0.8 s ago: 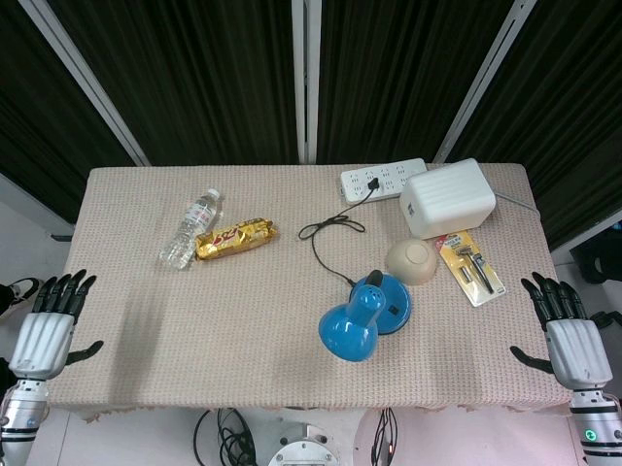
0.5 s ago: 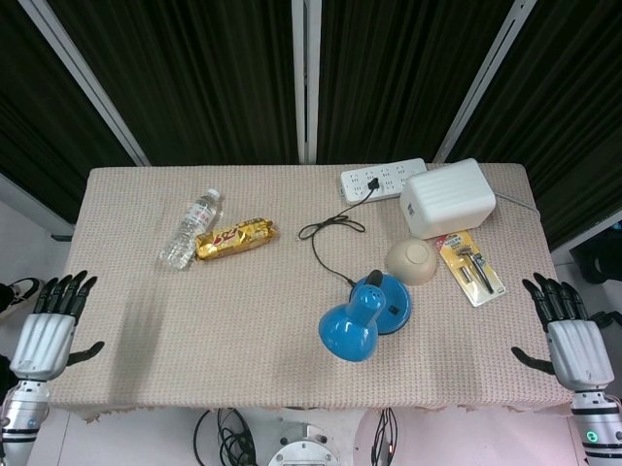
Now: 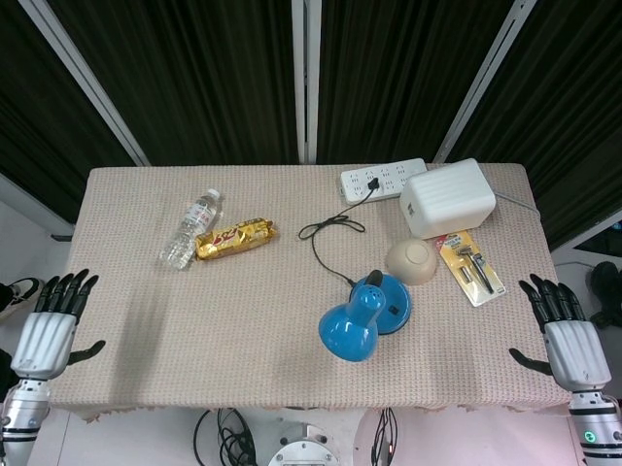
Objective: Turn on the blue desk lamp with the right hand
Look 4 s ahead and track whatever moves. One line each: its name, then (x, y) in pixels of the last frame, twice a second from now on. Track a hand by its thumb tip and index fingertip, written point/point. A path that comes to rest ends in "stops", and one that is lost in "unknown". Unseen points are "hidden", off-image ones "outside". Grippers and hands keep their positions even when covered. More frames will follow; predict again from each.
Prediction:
right robot hand: (510, 350)/(520, 282) (496, 339)/(487, 288) (474, 334)/(450, 296) (448, 339)/(420, 305) (433, 338)/(405, 309) (421, 336)/(392, 309) stops

